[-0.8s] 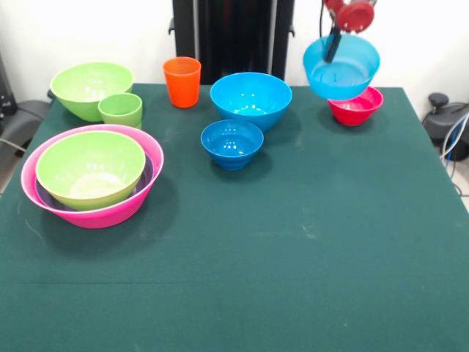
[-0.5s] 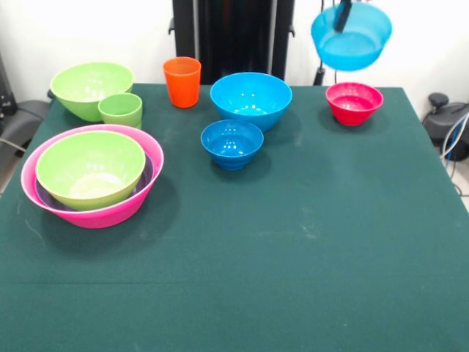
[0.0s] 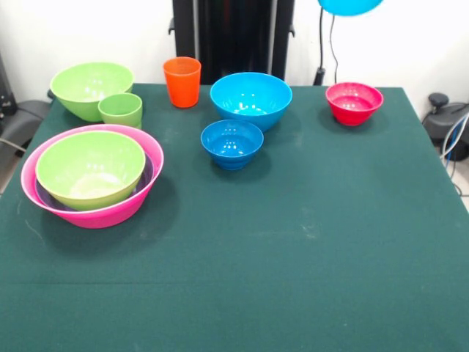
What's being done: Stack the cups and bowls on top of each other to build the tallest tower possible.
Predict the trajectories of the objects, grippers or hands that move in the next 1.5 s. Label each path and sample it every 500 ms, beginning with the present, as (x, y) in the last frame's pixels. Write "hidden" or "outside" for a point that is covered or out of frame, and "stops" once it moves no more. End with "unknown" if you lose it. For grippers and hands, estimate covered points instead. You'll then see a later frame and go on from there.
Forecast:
translucent blue bowl: (350, 1) hidden (235, 0) (231, 1)

